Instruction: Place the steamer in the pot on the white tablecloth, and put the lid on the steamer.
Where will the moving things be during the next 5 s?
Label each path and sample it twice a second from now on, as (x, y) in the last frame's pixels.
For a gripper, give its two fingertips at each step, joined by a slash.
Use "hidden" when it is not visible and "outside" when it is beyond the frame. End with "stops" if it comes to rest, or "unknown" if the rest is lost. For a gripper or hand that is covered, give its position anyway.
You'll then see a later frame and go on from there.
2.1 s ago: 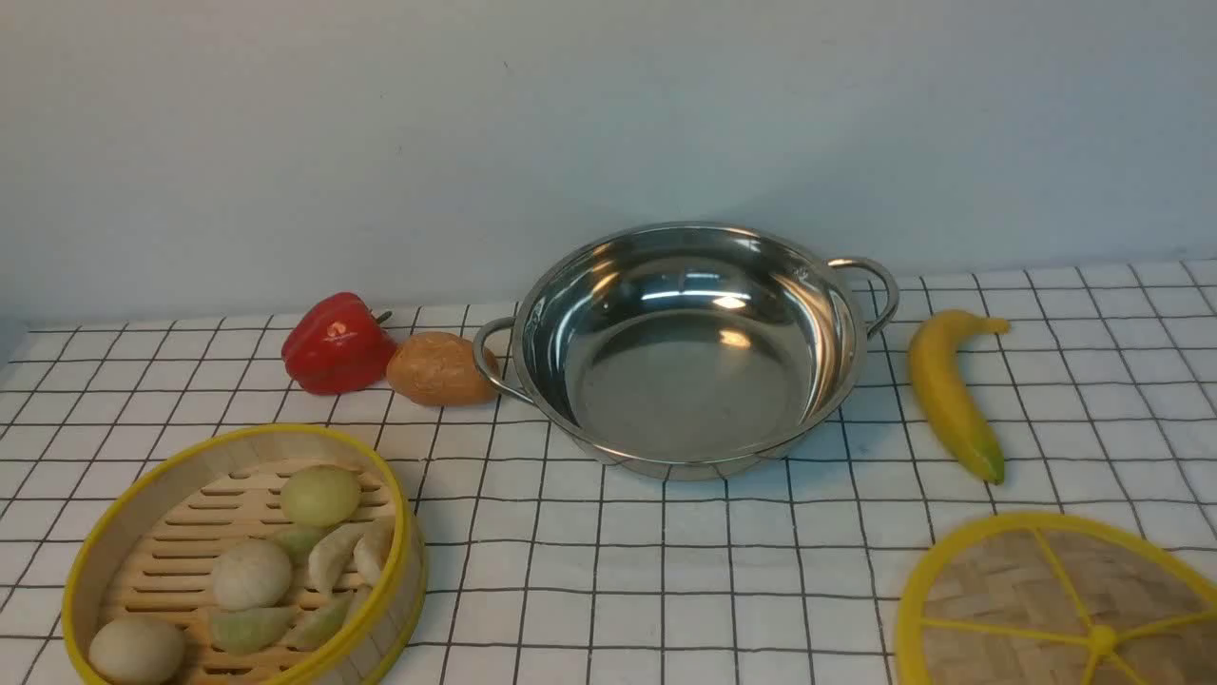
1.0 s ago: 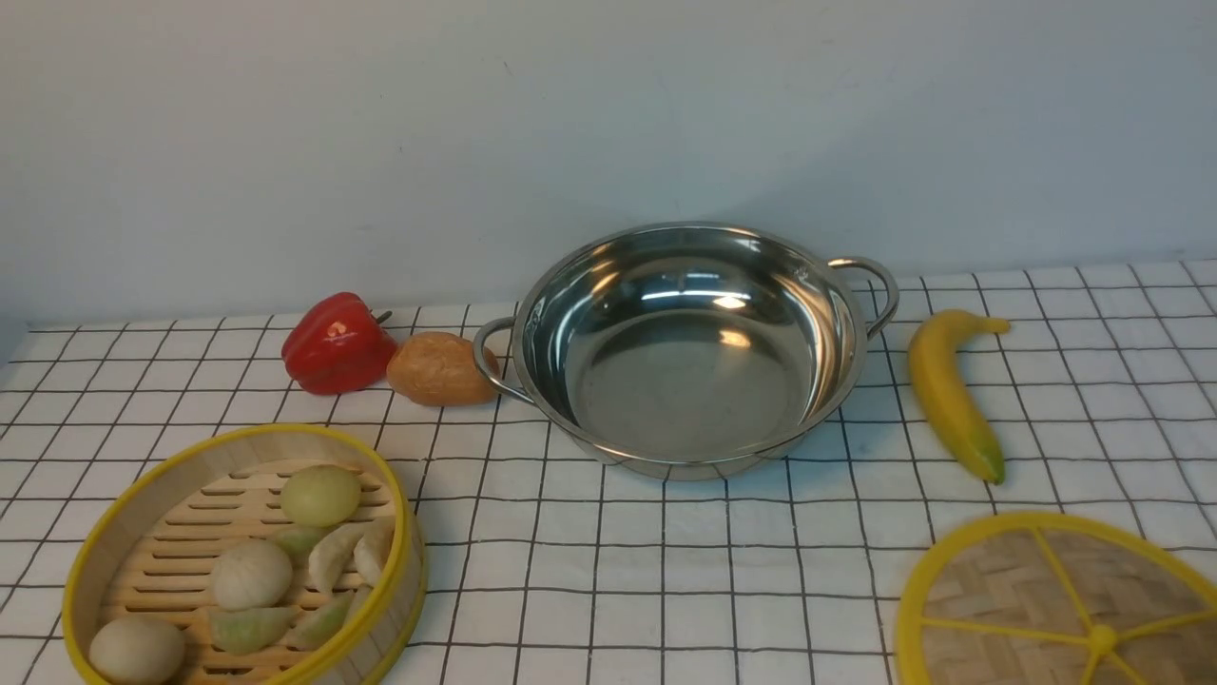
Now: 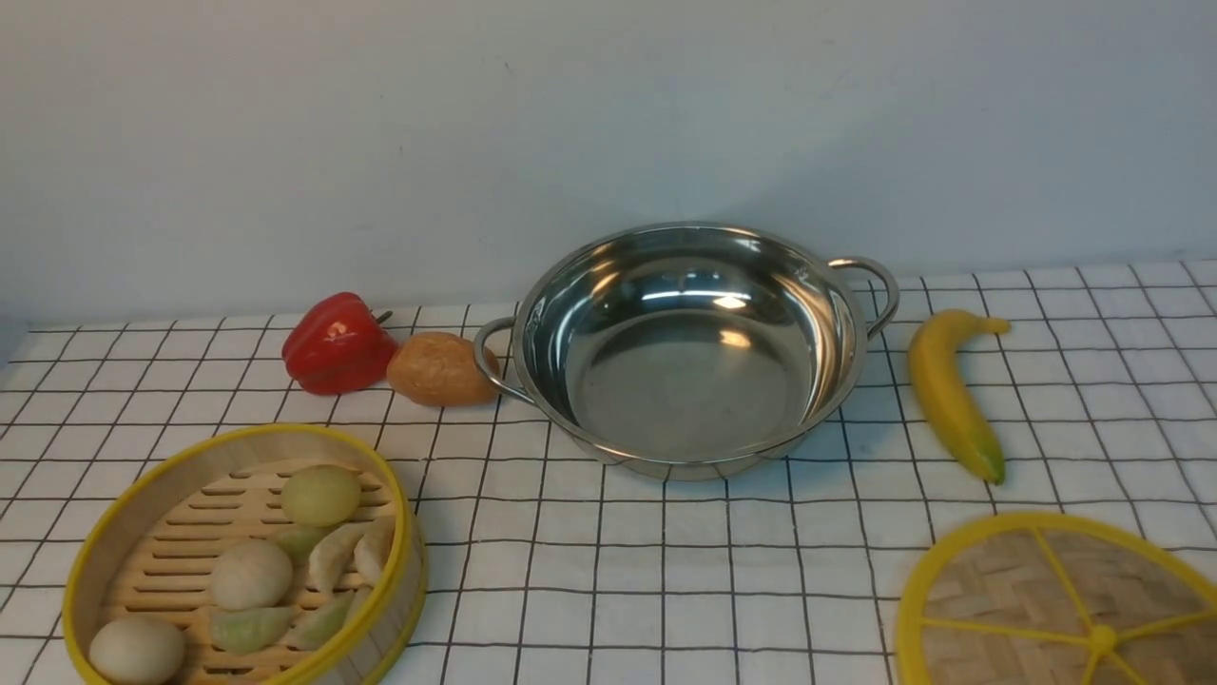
bamboo steamer with buns and dumplings: (243, 569) (243, 569) (243, 569) (243, 569) (272, 498) (384, 378) (556, 345) (693, 320) (688, 332) stops
robot's left gripper: outside outside/(28, 508) outside/(41, 546) (64, 540)/(115, 550) (119, 553)/(122, 553) (316, 286)/(319, 287) (543, 255)/(545, 255) (569, 297)/(572, 297) (552, 283)/(556, 283) (554, 256)/(600, 257) outside

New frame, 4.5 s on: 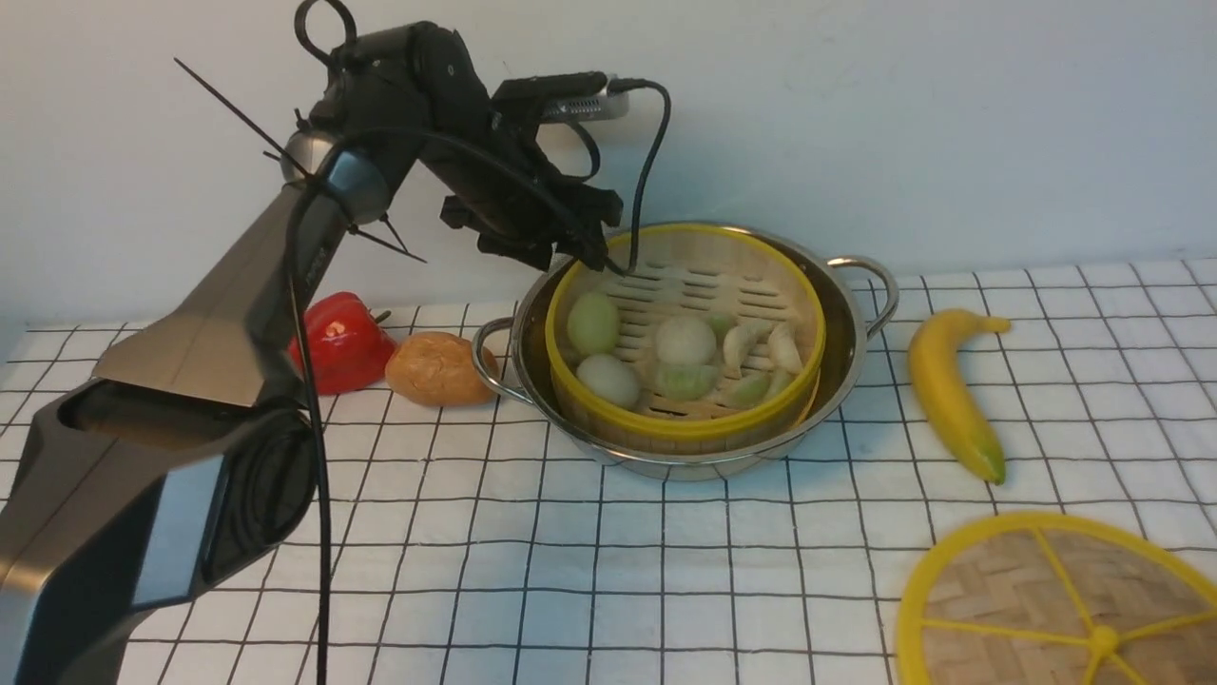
robot's left gripper: (554, 256)/(600, 257) outside outside (49, 343)/(154, 356) outside outside outside outside stops

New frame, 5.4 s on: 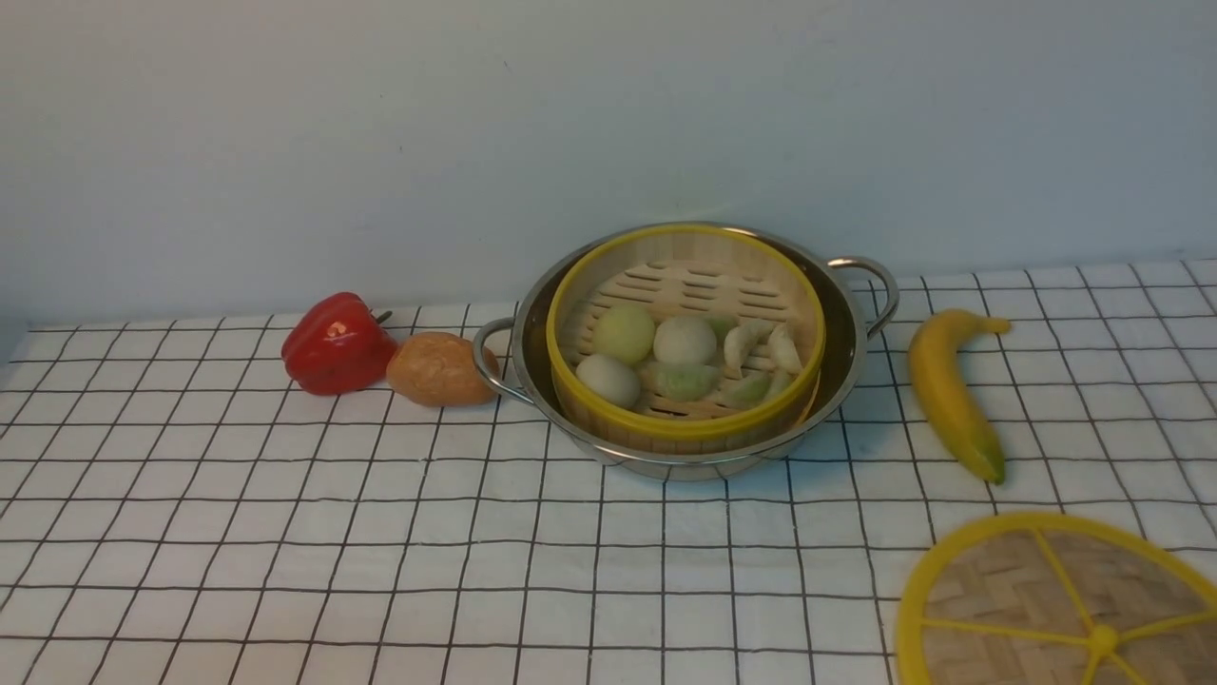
yellow-rimmed woven bamboo lid: (1097, 645) (1097, 645) (1097, 645) (1097, 645) (1097, 645) (1099, 629) (1105, 588) (917, 322) (734, 256) (698, 307) (691, 318)
robot's right gripper: outside outside outside (1148, 592)/(1189, 582) (1115, 626)/(1164, 605) (1087, 651)/(1136, 630) (1117, 577)/(1141, 566) (927, 275)/(947, 265) (748, 232)/(763, 219) (705, 282)/(718, 268) (688, 289)/(699, 275)

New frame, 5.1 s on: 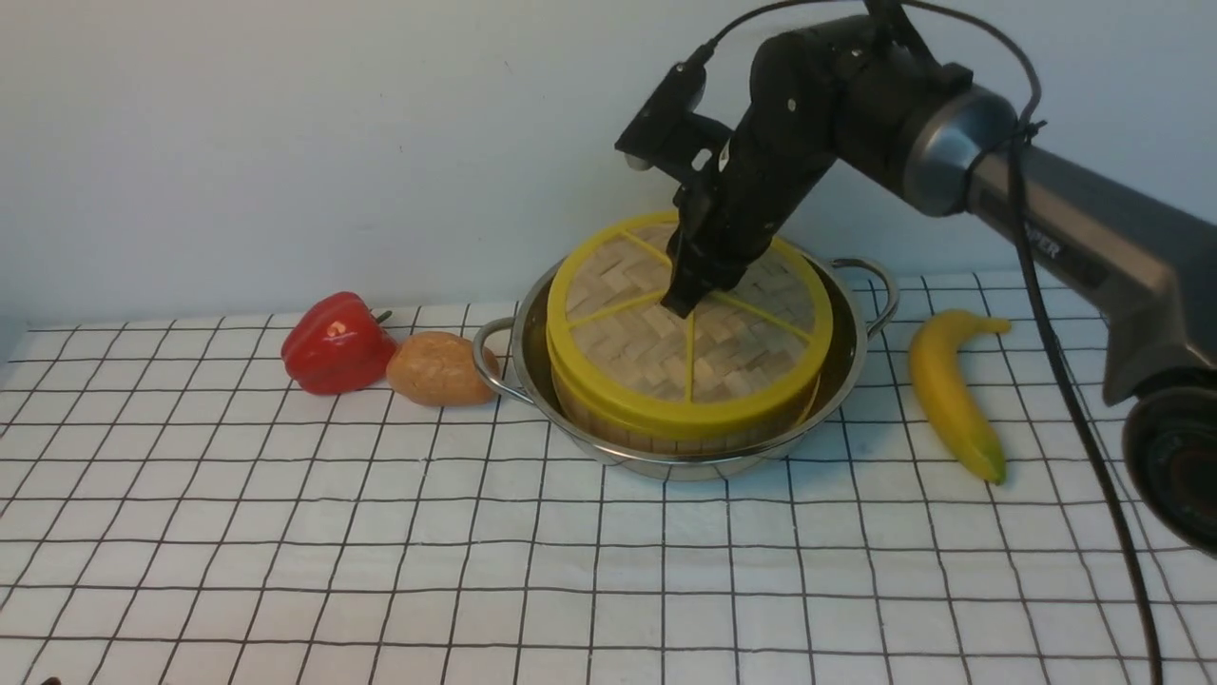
bamboo steamer with buns and dumplings: (687, 342) (683, 342) (669, 344) (669, 344) (669, 344) (669, 344) (669, 345) (668, 350) (665, 356) (662, 360) (665, 349)
yellow-rimmed woven bamboo lid: (690, 320) (687, 320) (673, 315) (677, 308) (676, 309) (673, 315) (671, 320) (670, 325) (666, 334) (662, 342) (663, 323)
robot's right gripper: (686, 288)/(697, 273) (680, 292)/(690, 276) (657, 264)/(676, 236) (653, 259)/(673, 228) (662, 263)/(675, 243) (655, 283)/(665, 267) (650, 287)/(660, 271) (649, 295)/(658, 279) (646, 294)/(655, 278) (645, 297)/(654, 281) (646, 285)/(655, 269)

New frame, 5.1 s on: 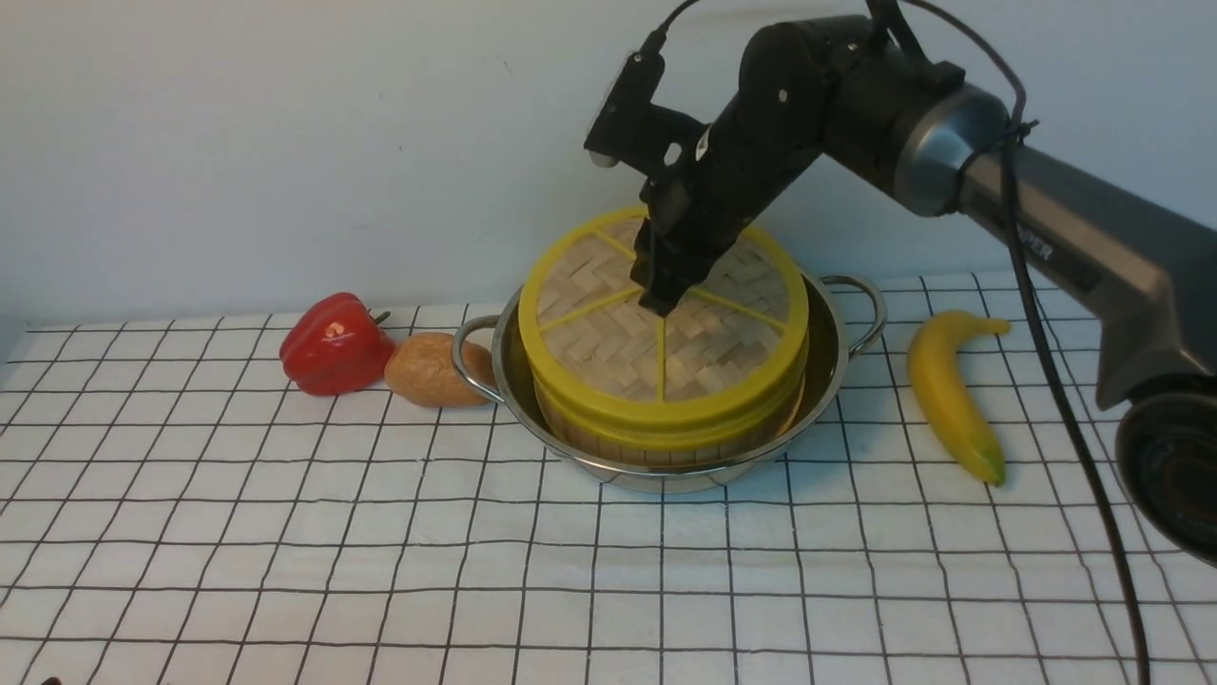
robot's right gripper: (643, 279)/(652, 263) (654, 292)/(662, 276) (650, 284)/(659, 268) (645, 286)/(654, 270) (651, 294)/(660, 278) (653, 292)/(662, 277) (670, 212)/(704, 156) outside outside outside outside

